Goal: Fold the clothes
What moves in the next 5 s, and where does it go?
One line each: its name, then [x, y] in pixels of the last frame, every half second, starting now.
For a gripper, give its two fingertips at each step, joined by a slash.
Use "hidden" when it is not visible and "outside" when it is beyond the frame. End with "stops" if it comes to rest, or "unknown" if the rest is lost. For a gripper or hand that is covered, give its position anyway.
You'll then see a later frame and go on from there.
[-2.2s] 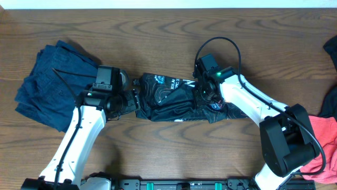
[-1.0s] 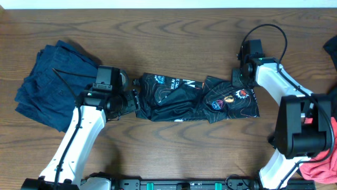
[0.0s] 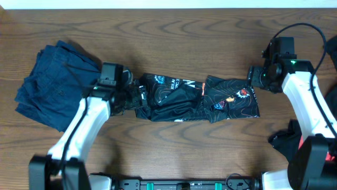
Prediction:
black printed jersey: [197, 99] [199, 100] [191, 100] [168, 99] [177, 98] [186, 98] [192, 98] stops
robot's left gripper: [129, 103]/[150, 98] [143, 95]/[157, 94] [156, 102]/[157, 102] [127, 95]/[128, 95] [175, 88]/[175, 88] [195, 92]/[197, 92] [211, 83]/[221, 87] [150, 84]/[159, 80] [150, 90]/[160, 86] stops
robot's right gripper: [248, 80]/[267, 85] [245, 86]/[265, 91] [246, 86]/[265, 91] [246, 86]/[265, 91] [246, 88]/[264, 92] [246, 88]/[264, 93] [245, 88]/[262, 92] [206, 91]/[220, 86] [190, 99]/[200, 92] [221, 85]/[229, 85] [212, 80]/[222, 80]

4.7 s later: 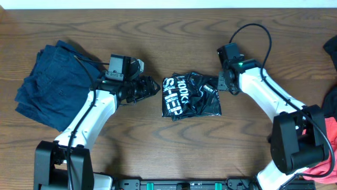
robot's left gripper: [150, 91]/[160, 88] [149, 91]/[159, 88] [149, 92]/[159, 89] [149, 93]/[159, 89] [150, 96]/[160, 93] [168, 103]/[179, 105] [180, 121]/[191, 122] [173, 111]/[185, 113] [155, 70]/[167, 70] [159, 84]/[170, 84] [152, 110]/[162, 110]
robot's right gripper: [225, 84]/[236, 85] [198, 90]/[209, 88] [194, 106]/[200, 105] [216, 110]/[217, 110] [225, 98]/[233, 99] [211, 80]/[216, 80] [214, 85]/[220, 84] [223, 81]/[233, 81] [215, 101]/[224, 102] [208, 113]/[216, 114] [213, 86]/[222, 86]

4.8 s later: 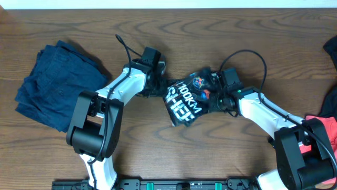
black printed jersey: [191, 96] [192, 96] [192, 96] [192, 96] [193, 98] [195, 102] [127, 58] [97, 63] [85, 68] [77, 73] [65, 75]
robot's left gripper: [157, 93]/[167, 94] [154, 122]/[162, 122] [147, 70]/[168, 73] [172, 75]/[186, 78] [193, 83]/[201, 85] [196, 86]/[196, 86] [127, 45]/[128, 45] [73, 45]/[74, 45] [75, 53]/[75, 53] [59, 62]/[60, 62] [23, 76]/[35, 63]
robot's right gripper: [209, 103]/[218, 104] [215, 81]/[228, 80] [227, 81]/[242, 81] [229, 90]/[245, 89] [230, 90]/[245, 90] [230, 90]/[245, 90] [230, 90]/[245, 90] [231, 90]/[246, 90] stops

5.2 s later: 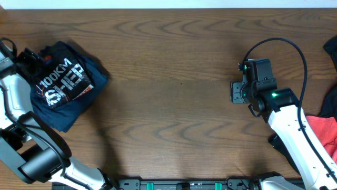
robot's left gripper: [22, 75]/[36, 58] [42, 49]/[63, 36] [103, 75]/[128, 73] [83, 92]/[115, 97] [80, 120]/[114, 125] [82, 125]/[115, 129] stops
robot's right gripper: [232, 88]/[248, 88] [221, 79]/[247, 79] [239, 76]/[265, 83] [264, 83]/[295, 90] [262, 108]/[293, 115] [259, 122]/[290, 130] [262, 123]/[293, 131] [262, 109]/[294, 113] [255, 101]/[285, 103] [251, 104]/[280, 106] [251, 104]/[280, 106]

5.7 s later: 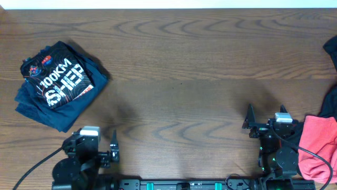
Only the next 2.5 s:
robot's left gripper: [83, 129]/[115, 132] [89, 110]/[118, 112] [91, 107]/[119, 108] stops

